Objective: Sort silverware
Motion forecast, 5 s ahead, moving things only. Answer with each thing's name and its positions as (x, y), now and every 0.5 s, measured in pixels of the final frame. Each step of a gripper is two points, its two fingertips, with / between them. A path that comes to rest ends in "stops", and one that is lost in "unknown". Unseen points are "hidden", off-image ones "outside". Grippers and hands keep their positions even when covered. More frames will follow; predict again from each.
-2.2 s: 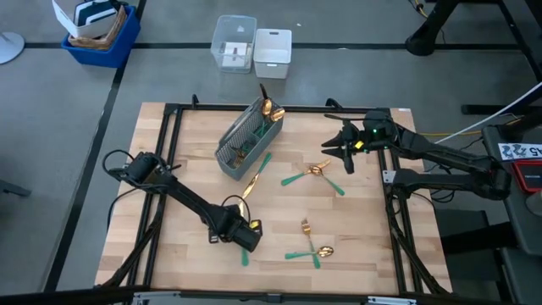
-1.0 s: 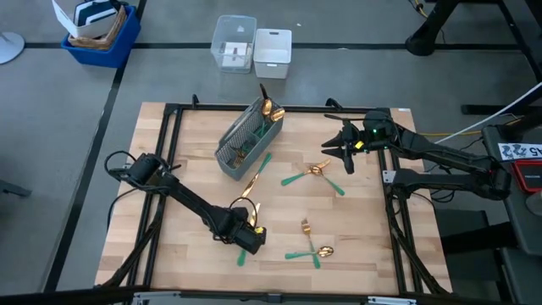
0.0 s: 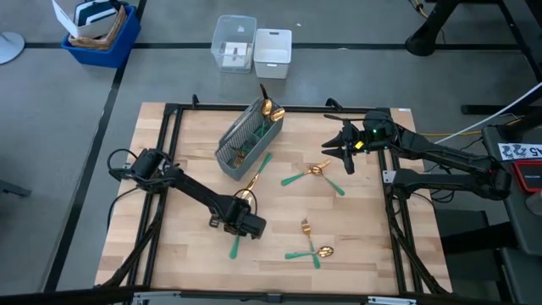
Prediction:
gold knife with green handle: (241, 228) (241, 228) (242, 228) (243, 228) (249, 228) (260, 226) (271, 221) (284, 205) (295, 188) (305, 171) (309, 146)
robot's left gripper: (239, 230)/(241, 231) (239, 229)/(244, 231) (240, 229)/(241, 229) (243, 230)/(245, 230) (248, 230)/(250, 231) (259, 228)/(261, 229) (271, 224)/(272, 224) (283, 209)/(285, 209) (295, 191)/(297, 192) (307, 176)/(308, 176) (310, 150)/(311, 150)
robot's right gripper: (322, 151)/(322, 146) (322, 151)/(322, 146) (322, 151)/(322, 146) (322, 151)/(322, 146) (322, 151)/(322, 146) (322, 151)/(322, 146) (322, 151)/(322, 146) (322, 151)/(322, 146) (322, 147)/(322, 142) (325, 141)/(326, 136) (336, 125)/(338, 119)

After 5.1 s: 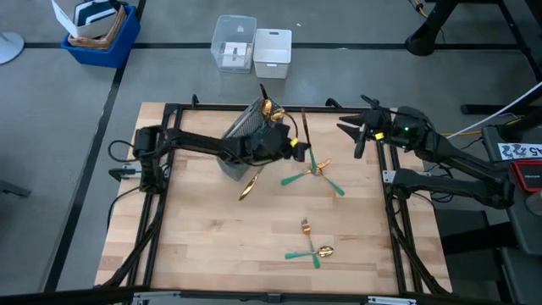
gold knife with green handle: (309, 141) (291, 103) (283, 94) (275, 86) (276, 89) (277, 98) (274, 107) (271, 113) (271, 116) (274, 115) (277, 114)
robot's left gripper: (309, 143)/(310, 144) (291, 107)/(292, 108) (272, 86)/(273, 87) (272, 87)/(273, 87) (277, 87)/(278, 88) (276, 95)/(278, 96) (275, 106)/(276, 108) (272, 111)/(273, 112) (270, 109)/(275, 113) (271, 103)/(277, 107) (264, 111)/(270, 116)
robot's right gripper: (337, 124)/(340, 118) (338, 123)/(340, 117) (338, 123)/(340, 117) (338, 123)/(340, 117) (338, 123)/(340, 117) (338, 123)/(340, 117) (338, 123)/(340, 117) (338, 123)/(340, 117) (338, 123)/(340, 118) (335, 125)/(337, 120) (325, 148)/(328, 146)

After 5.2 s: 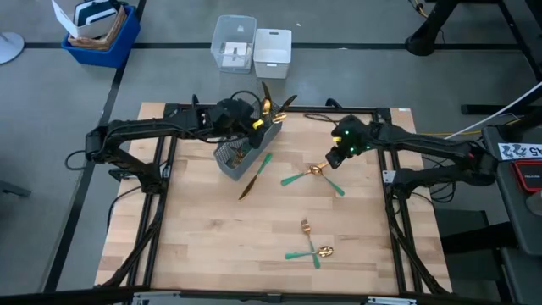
small gold spoon with green handle: (327, 180) (327, 180) (327, 180) (325, 179) (320, 176) (316, 172) (298, 129) (271, 114) (263, 116) (262, 119) (262, 123)
robot's left gripper: (259, 121)/(265, 126) (255, 127)/(261, 132) (255, 127)/(261, 132) (255, 127)/(261, 132) (255, 127)/(261, 132) (240, 117)/(245, 122) (230, 118)/(235, 124) stops
robot's right gripper: (327, 156)/(330, 153) (323, 172)/(326, 169) (320, 176)/(324, 172) (320, 177)/(324, 173) (321, 176)/(321, 175) (308, 166)/(309, 166) (290, 110)/(291, 110) (262, 101)/(262, 100) (255, 108)/(255, 107) (255, 114)/(257, 110) (258, 119)/(260, 115)

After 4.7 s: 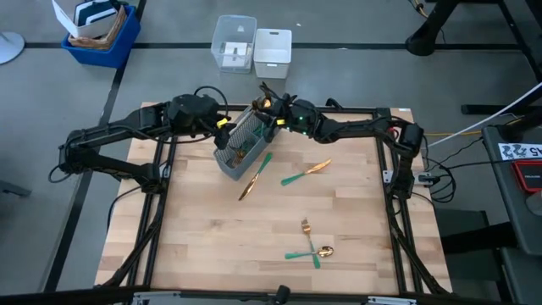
robot's left gripper: (231, 118)/(235, 124) (231, 118)/(235, 124) (231, 119)/(235, 124) (230, 119)/(235, 124) (235, 130)/(240, 135) (254, 152)/(258, 158) (288, 160)/(290, 166) (296, 170)/(299, 177) (290, 189)/(292, 197) (296, 225)/(296, 233) (307, 243)/(307, 252)
robot's right gripper: (255, 113)/(258, 108) (261, 123)/(263, 119) (261, 125)/(264, 120) (263, 126)/(269, 118) (274, 125)/(279, 117) (301, 136)/(306, 127) (324, 136)/(327, 125) (332, 155)/(335, 145) (339, 193)/(342, 186) (323, 206)/(327, 197) (320, 205)/(324, 196)

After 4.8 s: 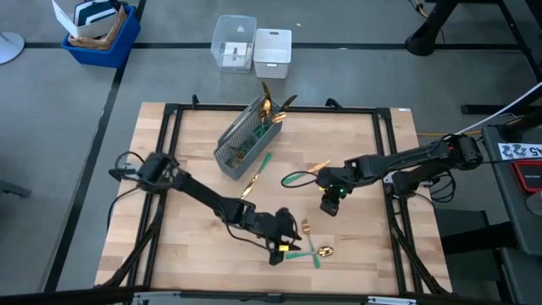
gold spoon with green handle: (310, 253) (310, 253) (310, 253) (310, 254) (310, 254) (311, 252) (311, 238) (299, 194) (280, 140) (274, 123) (274, 119)
robot's left gripper: (301, 240)/(300, 248) (315, 249)/(314, 258) (311, 248)/(310, 257) (309, 248)/(309, 256) (307, 250)/(307, 252) (307, 251)/(307, 252) (313, 243)/(313, 243) (302, 198)/(302, 198) (279, 138)/(279, 138) (271, 113)/(271, 113) (270, 117)/(270, 117)
robot's right gripper: (321, 205)/(325, 197) (319, 205)/(323, 196) (319, 203)/(322, 194) (320, 209)/(323, 201) (321, 212)/(324, 203) (320, 211)/(322, 203) (320, 194)/(322, 184) (333, 164)/(336, 152) (352, 139)/(357, 127) (334, 120)/(344, 111) (302, 113)/(310, 107)

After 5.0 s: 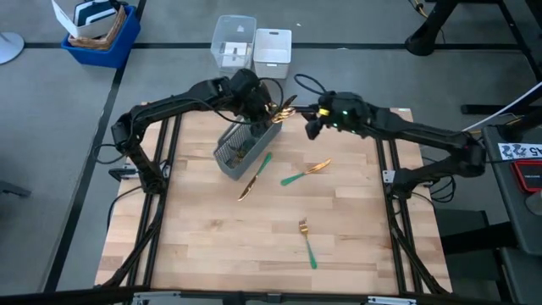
gold spoon with green handle: (274, 119) (275, 114) (273, 115) (270, 119) (268, 123) stops
robot's left gripper: (270, 117)/(270, 117) (271, 111)/(271, 111) (275, 114)/(275, 114) (271, 114)/(271, 114) (271, 120)/(271, 120) (270, 125)/(270, 126) (269, 121)/(271, 125) (262, 113)/(263, 116) (247, 149)/(248, 151) (255, 172)/(256, 173) (255, 172)/(255, 173)
robot's right gripper: (302, 113)/(310, 107) (295, 104)/(303, 99) (287, 99)/(294, 94) (291, 98)/(298, 93) (297, 93)/(305, 88) (298, 95)/(305, 90) (297, 98)/(304, 93) (300, 128)/(305, 123) (306, 189)/(312, 182) (313, 222)/(320, 215) (304, 237)/(312, 232)

